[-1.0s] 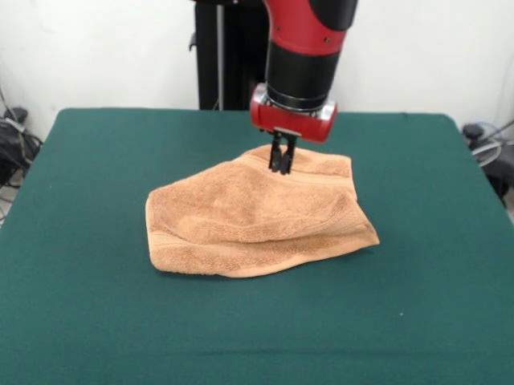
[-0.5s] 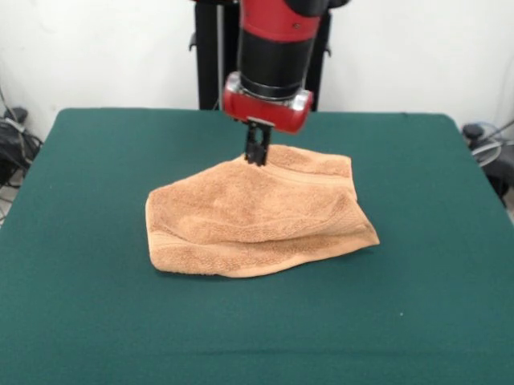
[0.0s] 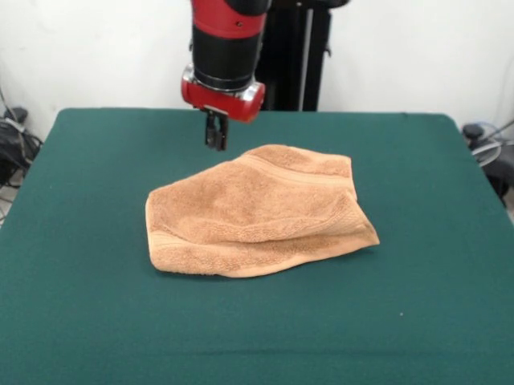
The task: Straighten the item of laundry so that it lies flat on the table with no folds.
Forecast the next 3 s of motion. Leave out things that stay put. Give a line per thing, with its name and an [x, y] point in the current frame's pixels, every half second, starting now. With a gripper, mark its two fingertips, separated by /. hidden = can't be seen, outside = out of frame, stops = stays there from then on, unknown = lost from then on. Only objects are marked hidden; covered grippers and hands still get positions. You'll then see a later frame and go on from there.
gripper: [220, 150]/[220, 150] [218, 151]/[218, 151] [219, 152]/[219, 152] [220, 152]/[220, 152] [218, 164]/[218, 164] [221, 181]/[221, 181] [226, 189]/[226, 189]

